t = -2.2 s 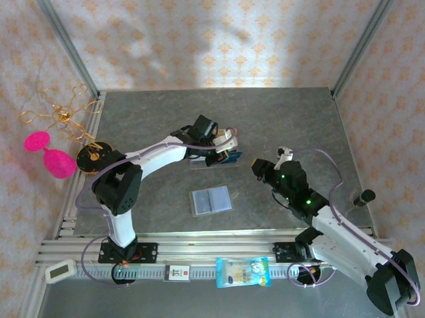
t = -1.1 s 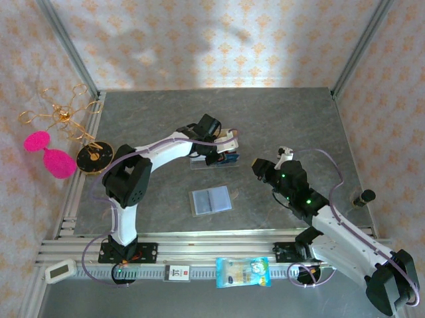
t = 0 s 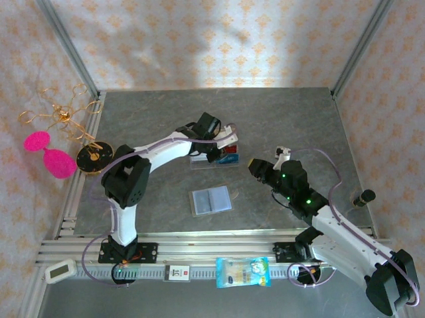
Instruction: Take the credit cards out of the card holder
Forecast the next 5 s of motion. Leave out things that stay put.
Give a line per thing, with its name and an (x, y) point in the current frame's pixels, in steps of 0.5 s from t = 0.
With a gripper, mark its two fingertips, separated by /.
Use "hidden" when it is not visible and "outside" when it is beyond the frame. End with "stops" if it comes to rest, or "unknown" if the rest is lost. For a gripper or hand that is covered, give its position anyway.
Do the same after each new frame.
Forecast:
robot's left gripper: (223, 150)/(225, 154) (208, 149)/(212, 152) (181, 172)/(185, 172) (178, 177)/(182, 177) (181, 184)/(183, 184) (193, 195)/(193, 195) (207, 190)/(207, 190) (228, 197)/(228, 197) (207, 194)/(207, 194) (197, 199)/(197, 199) (198, 198)/(198, 198)
robot's right gripper: (251, 161)/(256, 163) (226, 187)/(233, 186) (202, 201)/(209, 197) (199, 200)/(205, 197) (205, 198)/(205, 198) (206, 193)/(206, 193) (222, 189)/(228, 190) (237, 184)/(242, 185) (215, 188)/(218, 187) (205, 198)/(208, 198) (208, 197)/(212, 197)

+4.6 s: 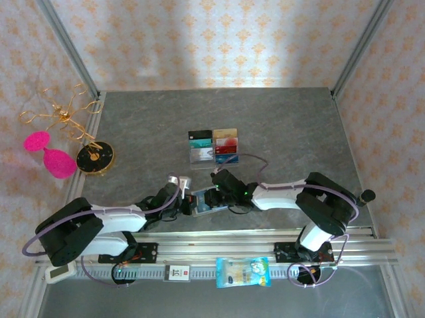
card holder with clear sleeves: (211, 200) (212, 199) (213, 199) (216, 199) (219, 199) (219, 200) (220, 200) (220, 200) (219, 199) (218, 199) (216, 198)
blue credit card: (204, 201) (205, 200) (208, 199) (210, 200) (213, 200) (215, 200) (216, 200) (218, 199) (216, 199) stops
robot's left gripper: (197, 198)/(197, 198) (198, 197)/(198, 197) (199, 197)/(199, 197) (209, 196)/(209, 196) (208, 200)/(208, 200) (207, 200)/(207, 200) (206, 187)/(209, 188) (212, 195)/(213, 195) (212, 197)/(212, 197) stops
robot's right gripper: (206, 198)/(209, 198) (208, 197)/(211, 197) (216, 196)/(216, 196) (218, 197)/(218, 197) (215, 197)/(219, 197) (222, 196)/(222, 196) (229, 189)/(229, 189) (225, 197)/(225, 197) (215, 195)/(220, 195) (214, 190)/(222, 192) (212, 190)/(219, 191)

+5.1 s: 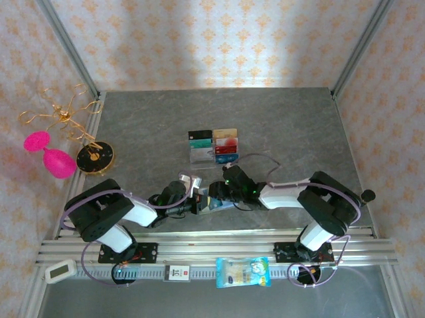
blue credit card: (213, 198) (212, 199) (212, 199) (213, 199) (213, 200) (213, 200) (215, 200) (218, 199) (226, 197) (215, 179) (209, 175)
robot's left gripper: (210, 199)/(210, 199) (208, 200)/(208, 200) (210, 200)/(210, 200) (210, 201)/(210, 201) (210, 201)/(210, 201) (210, 201)/(210, 201) (210, 201)/(210, 201) (210, 202)/(210, 202) (209, 196)/(210, 197) (206, 183)/(208, 185) (198, 177)/(201, 180)
robot's right gripper: (210, 190)/(216, 191) (210, 191)/(216, 192) (217, 190)/(223, 191) (214, 186)/(219, 186) (216, 189)/(219, 189) (216, 191)/(216, 191) (219, 192)/(219, 192) (223, 191)/(223, 191) (230, 188)/(230, 188) (222, 170)/(222, 170) (219, 162)/(219, 162)

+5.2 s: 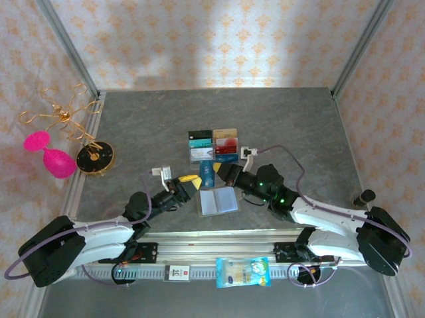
blue credit card: (207, 174) (205, 171) (203, 172) (202, 172) (212, 164) (230, 155) (226, 161) stops
robot's left gripper: (198, 176)/(200, 179) (196, 175)/(198, 178) (197, 176)/(199, 178) (198, 177)/(198, 177) (208, 169)/(208, 169) (225, 155)/(225, 155) (222, 163)/(222, 163) (223, 156)/(223, 156) (224, 154)/(224, 154) (224, 155)/(224, 155) (223, 156)/(223, 158)
robot's right gripper: (215, 165)/(215, 165) (214, 162)/(214, 162) (210, 163)/(210, 163) (209, 162)/(209, 162) (233, 155)/(235, 156) (250, 167)/(253, 168) (256, 166)/(259, 167) stops

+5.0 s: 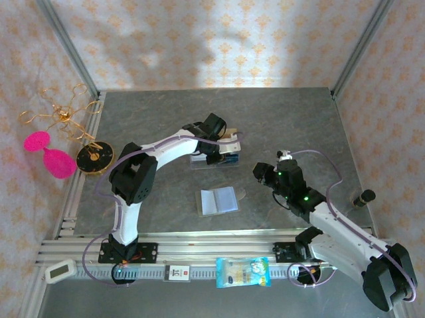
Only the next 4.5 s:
robot's left gripper: (223, 156)/(223, 158) (218, 133)/(224, 144) (153, 137)/(178, 143) (117, 155)/(141, 149) (113, 152)/(137, 145) (116, 148)/(139, 143) (116, 150)/(139, 143) stops
robot's right gripper: (256, 166)/(260, 168) (252, 163)/(264, 169) (261, 152)/(280, 163) (270, 150)/(289, 163) (286, 140)/(308, 151) (296, 147)/(318, 156) (292, 144)/(314, 151) stops

